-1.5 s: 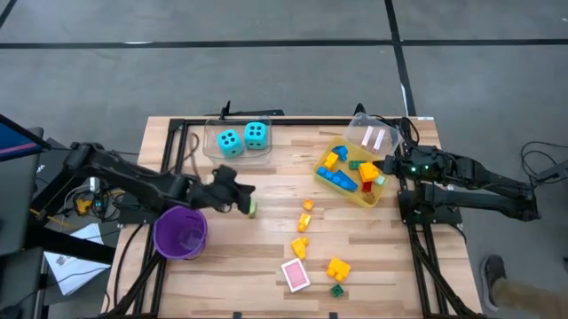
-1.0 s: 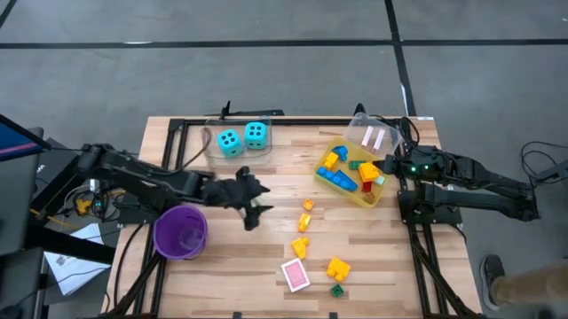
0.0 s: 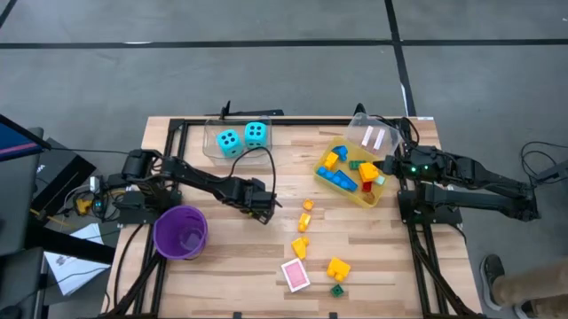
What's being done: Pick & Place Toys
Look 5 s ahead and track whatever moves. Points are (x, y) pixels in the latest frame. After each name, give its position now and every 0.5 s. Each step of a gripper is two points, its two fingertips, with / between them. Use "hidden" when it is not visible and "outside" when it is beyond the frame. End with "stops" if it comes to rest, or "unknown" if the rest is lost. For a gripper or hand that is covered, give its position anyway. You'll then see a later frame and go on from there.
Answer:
robot's left gripper: (249, 203)/(258, 209) (279, 208)/(282, 211) (308, 176)/(309, 180) (308, 171)/(309, 175) (308, 171)/(309, 175) (308, 170)/(309, 174) (308, 166)/(309, 168) (308, 165)/(309, 168) (307, 169)/(310, 174) (308, 177)/(310, 191) (285, 196)/(291, 209)
robot's right gripper: (373, 163)/(378, 165) (373, 163)/(378, 164) (362, 158)/(362, 155) (328, 169)/(327, 164) (302, 173)/(302, 165) (296, 177)/(296, 168) stops

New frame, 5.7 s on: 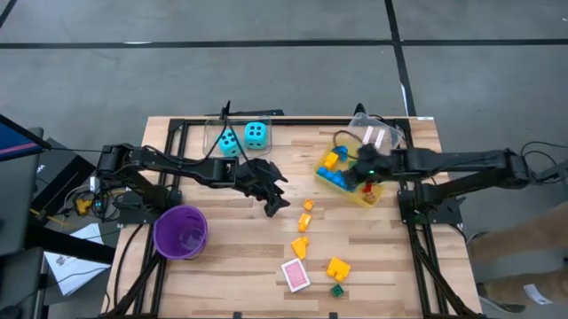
robot's left gripper: (284, 193)/(289, 204) (287, 191)/(292, 200) (289, 189)/(294, 198) (290, 189)/(294, 198) (291, 186)/(295, 194) (251, 180)/(255, 182) (235, 168)/(235, 168) (241, 159)/(241, 159) (232, 161)/(232, 161) (230, 157)/(230, 157) (259, 170)/(259, 170)
robot's right gripper: (346, 174)/(350, 172) (376, 161)/(380, 160) (376, 169)/(381, 169) (373, 169)/(382, 170) (363, 167)/(374, 168) (353, 162)/(360, 161) (353, 163)/(359, 162) stops

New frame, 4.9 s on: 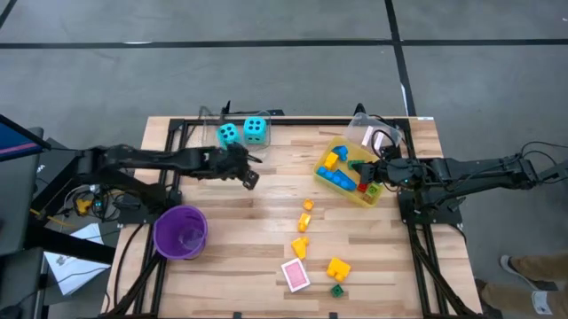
narrow yellow block: (304, 222) (304, 222) (304, 222) (304, 222) hidden hidden hidden (322, 167) stops
robot's left gripper: (249, 167)/(249, 167) (272, 197)/(272, 203) (296, 186)/(298, 210) (298, 201)/(309, 217) (304, 212)/(314, 225) (295, 209)/(301, 215) (313, 186)/(318, 189) (321, 168)/(325, 170) (324, 163)/(329, 165) stops
robot's right gripper: (352, 165)/(356, 165) (352, 166)/(356, 165) (350, 166)/(354, 165) (348, 172)/(352, 170) (346, 178)/(349, 175) (346, 181)/(348, 178) (342, 178)/(344, 174) (331, 178)/(335, 164) (315, 180)/(325, 157) (314, 175)/(328, 153) (313, 180)/(325, 157)

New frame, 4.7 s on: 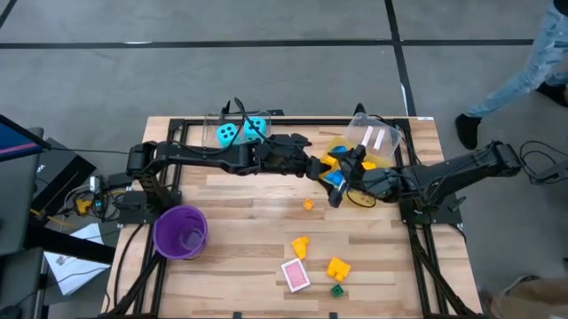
narrow yellow block: (325, 164) (325, 164) (325, 164) hidden hidden hidden hidden (350, 172) stops
robot's left gripper: (326, 165)/(330, 167) (326, 165)/(330, 167) (327, 165)/(331, 166) (326, 162)/(332, 164) (297, 145)/(307, 152) (273, 135)/(284, 142) (271, 152)/(281, 161) (284, 165)/(293, 174) stops
robot's right gripper: (314, 176)/(327, 154) (313, 181)/(325, 157) (316, 178)/(326, 158) (319, 169)/(327, 155) (348, 167)/(361, 160) (350, 168)/(363, 166) (347, 164)/(360, 162) (345, 163)/(360, 160) (344, 165)/(359, 161) (338, 200)/(350, 194) (337, 242)/(348, 239)

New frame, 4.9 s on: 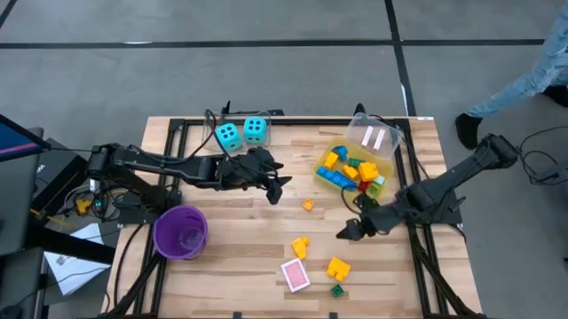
large yellow block: (338, 269) hidden hidden hidden hidden hidden hidden hidden hidden hidden (362, 139)
robot's right gripper: (337, 237)/(348, 233) (335, 266)/(349, 258) (323, 269)/(337, 255) (330, 276)/(341, 259) (331, 278)/(340, 260) (333, 277)/(341, 259) (337, 272)/(345, 259) (333, 232)/(344, 222) (347, 167)/(359, 157) (358, 128)/(372, 122) (355, 143)/(368, 139)

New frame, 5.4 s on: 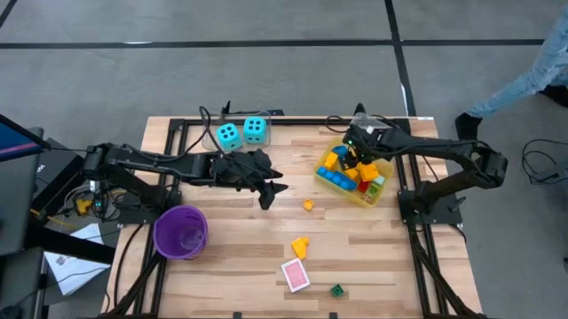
robot's left gripper: (283, 175)/(288, 186) (283, 175)/(288, 186) (283, 175)/(288, 186) (286, 173)/(290, 185) (286, 172)/(290, 183) (286, 172)/(291, 183) (286, 171)/(290, 183) (286, 171)/(290, 184) (288, 180)/(291, 191) (290, 185)/(292, 197) (290, 186)/(292, 198)
robot's right gripper: (349, 161)/(361, 157) (345, 159)/(359, 154) (344, 158)/(359, 154) (346, 168)/(357, 166) (343, 205)/(354, 202) (334, 260)/(348, 257) (329, 289)/(347, 287) (328, 296)/(345, 287) (332, 294)/(349, 284) (331, 298)/(347, 287) (336, 294)/(343, 289)

